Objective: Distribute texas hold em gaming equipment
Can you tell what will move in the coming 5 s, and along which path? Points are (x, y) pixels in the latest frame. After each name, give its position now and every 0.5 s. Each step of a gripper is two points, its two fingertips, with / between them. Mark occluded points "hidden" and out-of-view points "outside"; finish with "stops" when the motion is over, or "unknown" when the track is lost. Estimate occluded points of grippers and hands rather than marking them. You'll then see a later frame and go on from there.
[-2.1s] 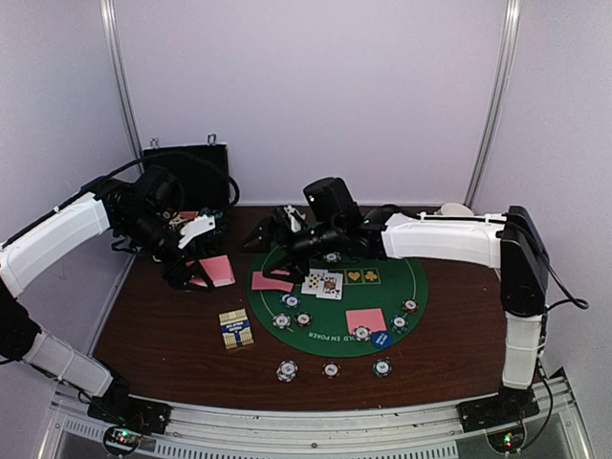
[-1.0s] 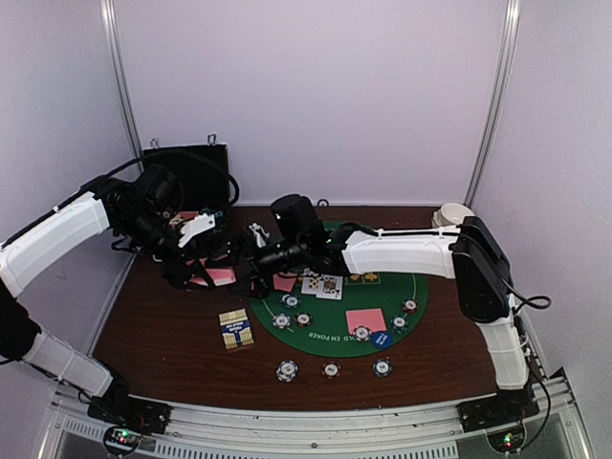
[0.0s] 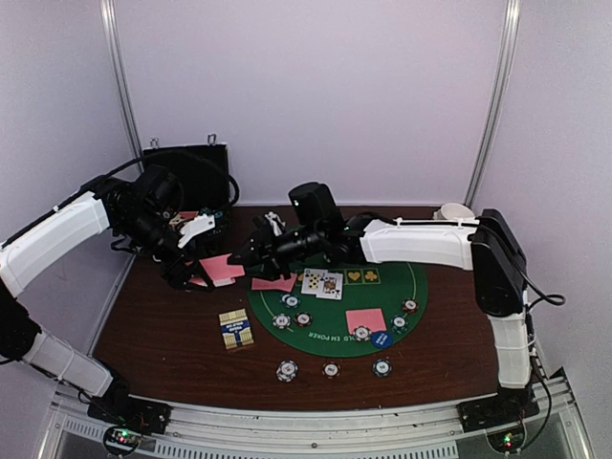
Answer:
red-backed black-pip playing card: (221, 268) (225, 265) (246, 249) (313, 230) hidden hidden hidden hidden (343, 282) stops
robot's right gripper: (230, 262)/(237, 271) (233, 260)/(235, 263) (248, 254)/(248, 254) (324, 208)/(324, 208) (346, 250)/(346, 250) (341, 268)/(341, 268) (339, 284)/(340, 277) (335, 290)/(346, 256) (329, 206)/(368, 191) (269, 237)/(303, 243) (229, 256)/(259, 273)

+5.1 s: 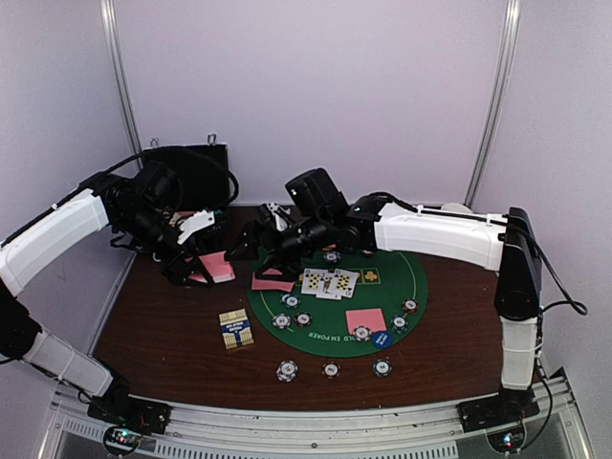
red-backed playing card: (212, 267) (212, 267) (213, 267) (217, 266) (225, 264) (237, 258) (288, 246) (347, 250) (363, 266) stops
robot's right gripper: (226, 257)/(256, 276) (214, 260)/(241, 282) (203, 260)/(227, 284) (216, 260)/(233, 277) (229, 259)/(236, 267) (239, 255)/(239, 255) (284, 240)/(284, 240) (363, 242)/(363, 242) (368, 259)/(368, 259) (368, 263)/(368, 263) (369, 259)/(385, 264)

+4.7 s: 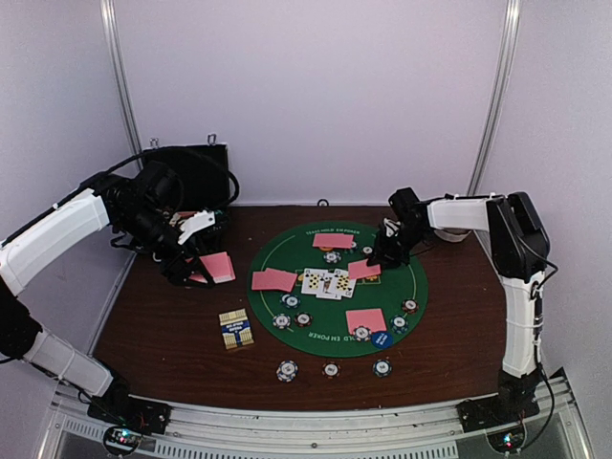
red-backed playing card: (212, 267) (213, 266) (214, 265) (214, 264) (214, 263) (215, 263) (222, 261) (224, 260) (225, 260) (240, 253) (313, 244)
robot's right gripper: (369, 264)/(375, 267) (367, 240)/(387, 248) (269, 239)/(297, 255) (222, 256)/(249, 277) (207, 260)/(232, 281) (209, 262)/(229, 281) (222, 261)/(237, 273) (239, 255)/(245, 260) (237, 255)/(243, 262) (246, 254)/(246, 254) (327, 230)/(327, 230)

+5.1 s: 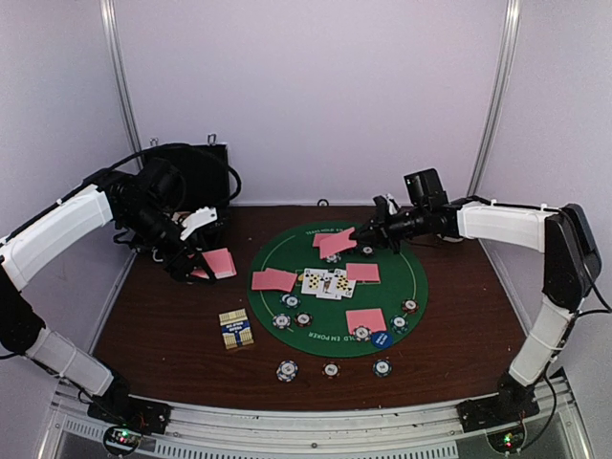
red-backed card deck: (213, 265) (212, 264) (209, 266) (197, 277) (194, 311) (196, 332) (200, 335) stops
red-backed playing card: (338, 242) (363, 274) (367, 280) stops
robot's left gripper: (210, 261)/(214, 280) (210, 260)/(213, 280) (207, 262)/(211, 281) (194, 273)/(199, 292) (184, 314)/(188, 333) (192, 326)/(195, 345) (197, 320)/(202, 349) (194, 274)/(205, 302) (165, 261)/(189, 279) (156, 271)/(183, 283) (155, 263)/(183, 274)
robot's right gripper: (350, 238)/(350, 238) (374, 268)/(374, 268) (380, 277)/(381, 278) (376, 269)/(400, 278) (401, 231)/(432, 241) (415, 240)/(449, 250) (419, 241)/(452, 250) (433, 239)/(468, 246) (462, 237)/(498, 242) (472, 252)/(507, 257) (474, 251)/(508, 258)

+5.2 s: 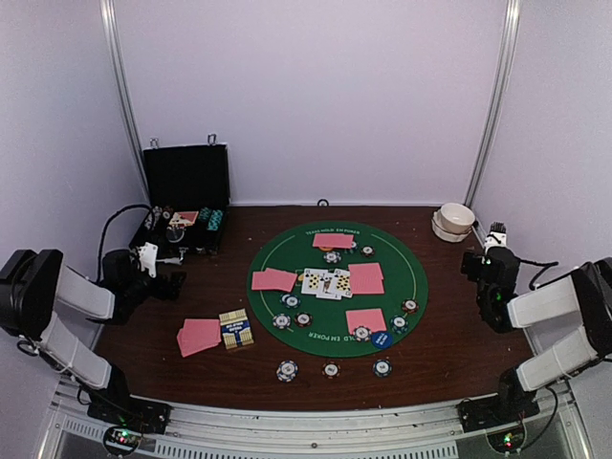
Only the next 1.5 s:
robot's right gripper: (473, 249)/(507, 255) (458, 255)/(492, 256) (462, 247)/(494, 250) (461, 248)/(494, 250)

